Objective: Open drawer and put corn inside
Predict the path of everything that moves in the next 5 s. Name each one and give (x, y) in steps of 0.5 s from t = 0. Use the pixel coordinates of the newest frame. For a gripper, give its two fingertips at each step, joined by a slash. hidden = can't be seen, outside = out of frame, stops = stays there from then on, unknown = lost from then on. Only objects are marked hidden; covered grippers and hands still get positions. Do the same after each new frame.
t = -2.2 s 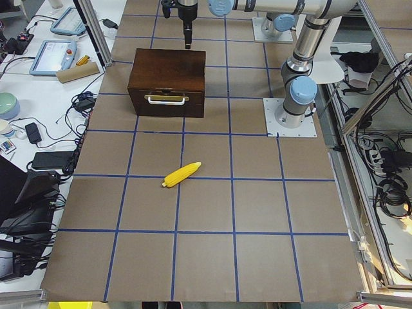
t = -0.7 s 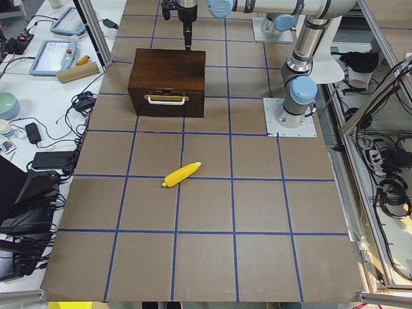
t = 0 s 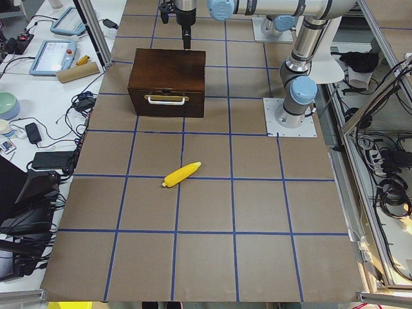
robot's left gripper: (187, 55)/(186, 42) (184, 79)/(182, 65) (183, 108)/(182, 92) (175, 129)/(175, 112) (172, 137)/(171, 120) (169, 129)/(168, 111) (165, 120)/(168, 102) stops

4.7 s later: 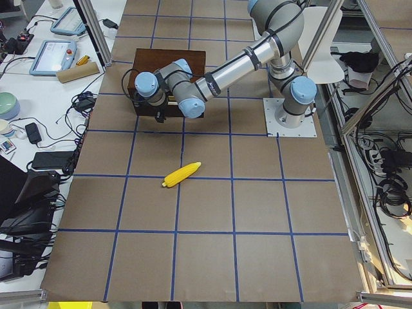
wooden drawer with white handle: (167, 98) (167, 99) (167, 100) (166, 102) (166, 104) (166, 106) (165, 108) (165, 110) stops
robot's left gripper: (165, 118)/(167, 101) (165, 120)/(168, 102) (165, 121)/(168, 104) (165, 125)/(168, 107) (166, 130)/(168, 112) (168, 136)/(169, 117) (169, 138)/(170, 120) (170, 141)/(170, 123) (171, 146)/(171, 127) stops

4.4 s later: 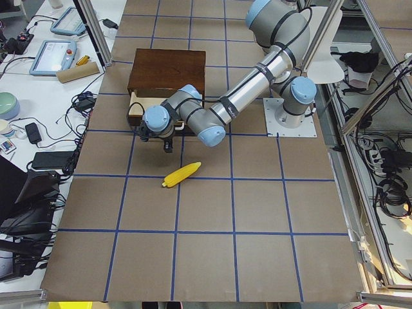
robot's left gripper: (171, 147)/(171, 128) (171, 147)/(171, 128) (169, 150)/(169, 131) (174, 166)/(174, 148) (174, 178)/(175, 160) (176, 184)/(177, 166) (176, 186)/(177, 168) (175, 187)/(177, 170) (175, 187)/(176, 170) (175, 181)/(175, 178) (175, 180)/(175, 179)

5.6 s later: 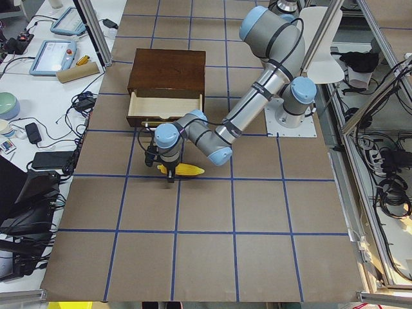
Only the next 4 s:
yellow corn cob: (181, 169) (176, 142) (174, 125) (173, 110) (172, 98) (168, 109) stops
robot's left gripper: (173, 174)/(173, 173) (168, 148)/(168, 147) (164, 115)/(164, 114) (165, 102)/(165, 101) (164, 106)/(165, 97) (163, 109)/(166, 92) (164, 88)/(166, 73) (179, 56)/(180, 42) (190, 49)/(190, 36)

